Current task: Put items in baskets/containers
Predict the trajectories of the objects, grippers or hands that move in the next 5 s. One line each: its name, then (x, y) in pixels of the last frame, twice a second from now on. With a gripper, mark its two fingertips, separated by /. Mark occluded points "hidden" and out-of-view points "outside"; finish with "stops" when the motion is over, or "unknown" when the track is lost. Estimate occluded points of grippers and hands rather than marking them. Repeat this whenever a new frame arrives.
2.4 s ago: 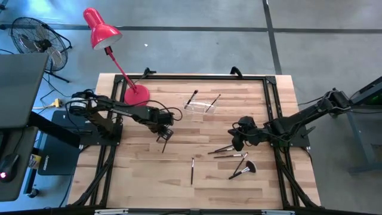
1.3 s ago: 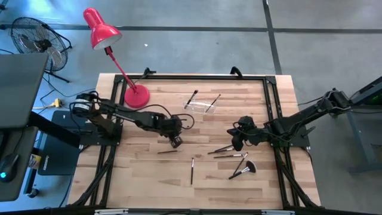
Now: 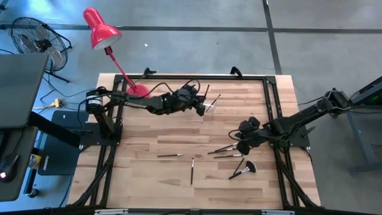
slim silver-tipped makeup brush: (170, 155) (169, 152) (169, 149) stops
robot's left gripper: (205, 96)/(206, 97) (204, 91)/(204, 91) (206, 96)/(207, 96) (204, 96)/(204, 96) (203, 96)/(204, 97) (203, 95)/(204, 97) (212, 97)/(213, 99) (209, 113)/(210, 115) (200, 136)/(201, 137) (197, 141)/(198, 143) (183, 137)/(184, 139)
robot's right gripper: (235, 135)/(235, 135) (235, 128)/(235, 128) (235, 125)/(235, 125) (234, 125)/(234, 124) (234, 124)/(234, 124) (234, 124)/(234, 124) (234, 124)/(234, 124) (234, 126)/(234, 126) (234, 127)/(234, 127) (234, 129)/(234, 129) (230, 128)/(230, 128)

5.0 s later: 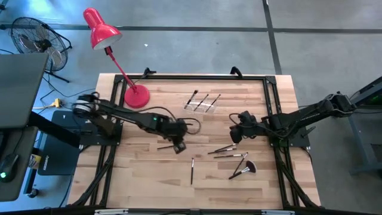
robot's left gripper: (183, 137)/(184, 139) (172, 128)/(172, 130) stops
robot's right gripper: (230, 128)/(230, 128) (227, 129)/(227, 129) (240, 153)/(240, 153) (248, 164)/(251, 163) (247, 170)/(252, 168) (247, 173)/(251, 171) (246, 172)/(251, 172) (242, 174)/(247, 172) (244, 173)/(245, 168) stops

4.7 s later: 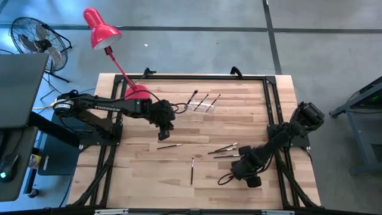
slim silver-tipped makeup brush: (226, 147) (226, 147) (226, 147) (226, 146) (225, 144) (224, 141) (223, 136) (222, 132) (221, 128) (220, 124) (218, 120)
robot's left gripper: (174, 127)/(174, 129) (174, 127)/(174, 129) (174, 127)/(174, 129) (175, 127)/(175, 129) (181, 124)/(181, 126) (197, 123)/(196, 130) (211, 133)/(208, 141) (220, 141)/(216, 148) (221, 144)/(217, 151) stops
robot's right gripper: (248, 173)/(246, 168) (245, 174)/(245, 172) (232, 166)/(233, 164) (225, 147)/(225, 147) (230, 148)/(230, 148) (242, 137)/(242, 137) (246, 131)/(246, 131) stops

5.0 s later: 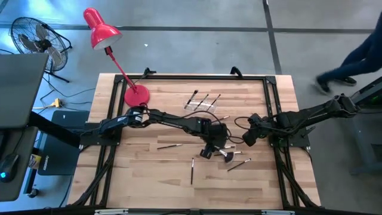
large fan makeup brush: (223, 153) (223, 151) (223, 150) (222, 147) (213, 138) (204, 121) (201, 106) (203, 91) (202, 83) (197, 84) (192, 85)
robot's left gripper: (220, 145)/(217, 150) (219, 146)/(217, 151) (216, 147)/(216, 148) (215, 146)/(215, 147) (209, 136)/(209, 138) (195, 126)/(195, 127) (198, 93)/(198, 94) (201, 90)/(202, 91) (202, 89)/(203, 90) (201, 91)/(202, 92) (191, 93)/(192, 94)
robot's right gripper: (247, 133)/(247, 133) (247, 133)/(247, 133) (246, 133)/(246, 133) (247, 133)/(247, 133) (247, 133)/(247, 133) (246, 132)/(246, 132) (242, 128)/(242, 128) stops

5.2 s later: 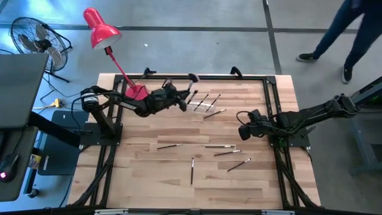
large fan makeup brush: (190, 85) (193, 89) (196, 92) (198, 94) stops
robot's left gripper: (189, 91)/(190, 92) (193, 93)/(194, 94) (193, 97)/(194, 99) (193, 97)/(194, 99) (196, 97)/(197, 99) (194, 90)/(195, 93) (193, 88)/(195, 90) (196, 76)/(198, 79) (199, 77)/(202, 82) (196, 86)/(199, 91) (196, 93)/(198, 99)

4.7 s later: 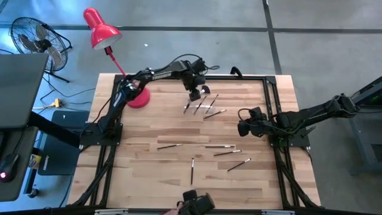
thin black makeup brush: (200, 105) (200, 110) (199, 110) (199, 110) (199, 110) (199, 110) (199, 110) (200, 111) (202, 111) (204, 111) (205, 111)
slim silver-tipped makeup brush: (215, 114) (219, 124) (223, 132) (225, 139) (226, 143) stops
black flat-head makeup brush: (189, 104) (189, 107) (189, 108) (189, 108) (189, 108) (189, 108) (189, 108) (189, 108) (192, 109) (194, 109) (195, 109)
thin black spoolie brush: (212, 104) (212, 109) (212, 110) (211, 110) (211, 110) (211, 110) (211, 110) (212, 110) (214, 110) (217, 110) (218, 110)
robot's left gripper: (196, 91)/(198, 97) (196, 90)/(198, 97) (198, 88)/(201, 94) (197, 90)/(201, 96) (199, 81)/(203, 87) (190, 89)/(192, 92) (177, 91)/(179, 94) (186, 95)/(187, 99) (189, 95)/(190, 98) stops

